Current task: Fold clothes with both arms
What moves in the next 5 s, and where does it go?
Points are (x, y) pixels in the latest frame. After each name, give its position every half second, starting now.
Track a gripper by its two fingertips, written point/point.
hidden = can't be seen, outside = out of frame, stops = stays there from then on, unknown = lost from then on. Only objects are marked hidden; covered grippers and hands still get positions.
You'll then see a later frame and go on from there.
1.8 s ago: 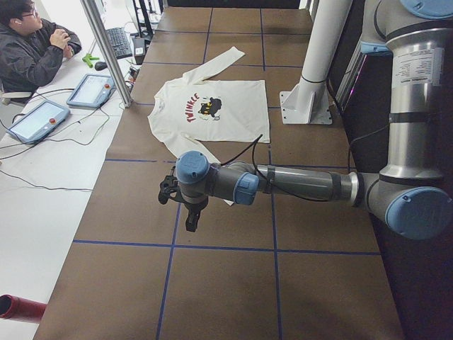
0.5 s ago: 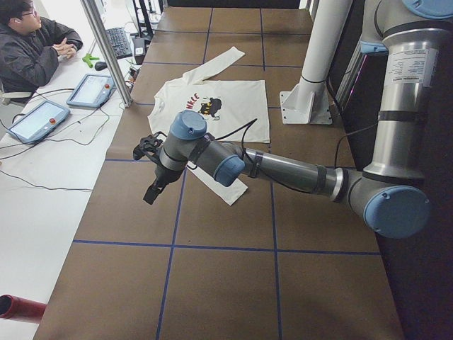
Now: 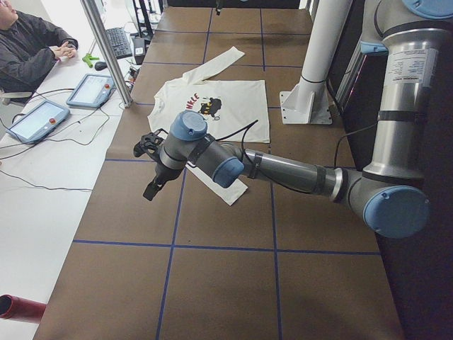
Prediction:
robot's left gripper: (150, 198)/(166, 181) (150, 197)/(166, 179) (150, 196)/(166, 179) (150, 197)/(166, 179) (150, 197)/(166, 179) (150, 197)/(166, 179) (150, 197)/(166, 179) (151, 199)/(167, 181) (154, 200)/(170, 181) stops
robot's right gripper: (218, 17)/(217, 13) (226, 36)/(226, 33) (232, 46)/(232, 43) (233, 51)/(234, 48) (232, 50)/(232, 50) (229, 46)/(229, 46) (211, 46)/(211, 46) (185, 52)/(185, 52) (176, 79)/(176, 79) (182, 103)/(182, 103) (178, 106)/(180, 98)

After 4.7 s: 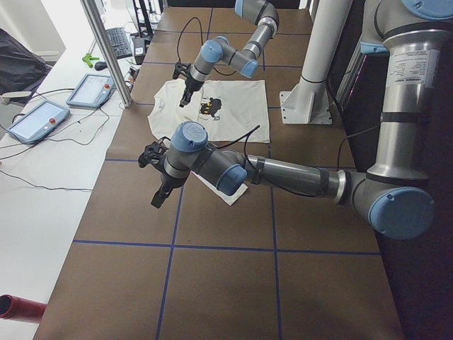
robot's left gripper: (158, 204)/(173, 185) (153, 196)/(169, 178) (160, 176)/(175, 158) (191, 174)/(203, 158) (213, 181)/(224, 166) (229, 188)/(240, 174) (237, 190)/(246, 178) (240, 191)/(248, 180) (241, 191)/(247, 184) (238, 185)/(238, 185) (212, 162)/(212, 161)
robot's right gripper: (182, 106)/(182, 104) (173, 101)/(177, 92) (168, 75)/(170, 65) (178, 50)/(176, 42) (197, 33)/(193, 26) (203, 28)/(199, 22) stops

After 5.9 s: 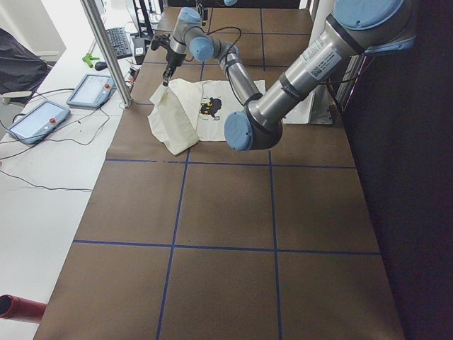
robot's left gripper: (165, 84)/(165, 84) (182, 78)/(182, 78) (195, 76)/(195, 76) (196, 70)/(197, 67) (194, 74)/(199, 64) (194, 93)/(201, 82) (211, 110)/(218, 97) (239, 124)/(241, 111) (260, 137)/(260, 129) (265, 142)/(265, 135) (265, 143)/(265, 137)
robot's right gripper: (204, 27)/(200, 20) (204, 26)/(200, 19) (203, 25)/(200, 18) (203, 24)/(200, 17) (201, 26)/(198, 20) (206, 42)/(205, 37) (235, 60)/(236, 54) (257, 69)/(258, 65) stops

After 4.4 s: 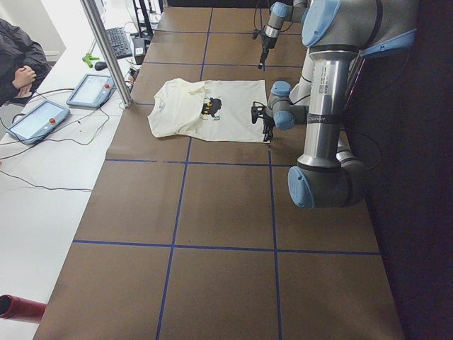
cream long-sleeve printed shirt: (208, 110) (208, 110) (208, 110) (208, 110) (208, 110) (208, 109) (208, 109) (208, 109) (208, 109) (214, 108) (221, 108)
robot's left gripper: (265, 141)/(264, 134) (265, 143)/(265, 137) (266, 142)/(265, 138) (266, 142)/(266, 139) (266, 139)/(266, 139) (267, 132)/(267, 132) (267, 131)/(267, 131) (267, 132)/(267, 131) (267, 131)/(267, 131) (276, 115)/(276, 115) (282, 92)/(282, 92)
robot's right gripper: (259, 70)/(261, 66) (259, 70)/(261, 66) (259, 69)/(260, 65) (259, 70)/(260, 65) (259, 70)/(261, 66) (262, 77)/(263, 74) (262, 83)/(264, 80) (262, 84)/(264, 80) (261, 82)/(261, 82) (263, 67)/(263, 67) (272, 48)/(272, 48)

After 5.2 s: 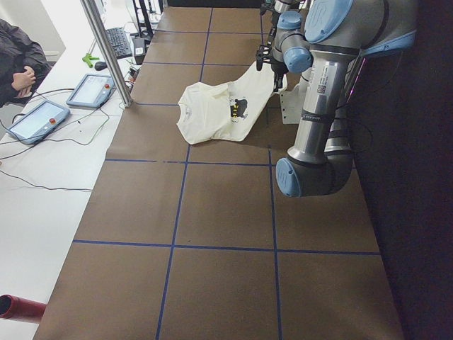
cream long-sleeve printed shirt: (224, 108) (215, 111) (212, 112) stops
robot's left gripper: (274, 91)/(274, 91) (238, 97)/(238, 97) (210, 107)/(210, 107) (194, 120)/(194, 120) (188, 132)/(188, 132) (189, 132)/(189, 131) (204, 132)/(207, 122) (229, 136)/(230, 125) (237, 144)/(238, 133) (241, 144)/(242, 134) (244, 143)/(245, 135)
robot's right gripper: (267, 49)/(268, 49) (239, 50)/(239, 50) (215, 50)/(215, 50) (199, 69)/(199, 69) (196, 78)/(196, 78) (196, 79)/(196, 78) (193, 73)/(195, 67) (192, 71)/(195, 63) stops

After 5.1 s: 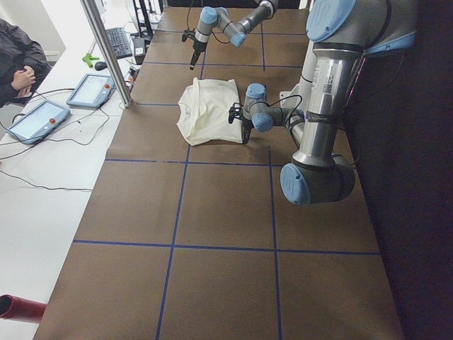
cream long-sleeve printed shirt: (210, 113) (210, 113) (210, 113) (210, 113) (210, 113) (210, 113) (207, 114) (203, 116) (200, 119) (193, 122) (185, 126)
robot's left gripper: (244, 144)/(245, 136) (244, 144)/(246, 136) (244, 143)/(245, 135) (244, 142)/(244, 134) (242, 142)/(242, 135) (242, 143)/(242, 136) (242, 140)/(242, 140) (233, 140)/(233, 140) (196, 153)/(196, 153) (147, 152)/(147, 151) (136, 149)/(138, 146)

